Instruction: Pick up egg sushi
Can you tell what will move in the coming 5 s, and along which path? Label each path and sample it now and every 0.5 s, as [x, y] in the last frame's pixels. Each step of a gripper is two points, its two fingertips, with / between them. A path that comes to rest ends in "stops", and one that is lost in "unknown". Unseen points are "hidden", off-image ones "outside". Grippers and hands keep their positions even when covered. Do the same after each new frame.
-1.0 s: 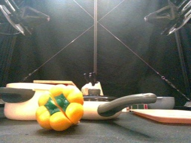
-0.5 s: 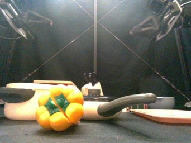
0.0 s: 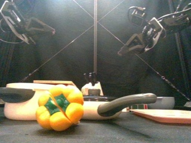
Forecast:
left gripper: [54, 31]/[54, 32] [54, 31]/[55, 32] [55, 31]/[55, 32] [52, 37]/[53, 38] [50, 40]/[51, 41] [49, 42]/[49, 44] [48, 43]/[49, 45] [48, 44]/[49, 45] [47, 45]/[48, 46] [45, 48]/[45, 49] [42, 51]/[43, 52]
right gripper: [120, 53]/[119, 54] [117, 68]/[116, 68] [114, 82]/[113, 82] [110, 87]/[108, 87] [109, 96]/[105, 95] [113, 107]/[107, 105] [114, 110]/[108, 108] [113, 109]/[110, 107] [112, 106]/[109, 105] [111, 105]/[109, 104] [111, 104]/[108, 103]

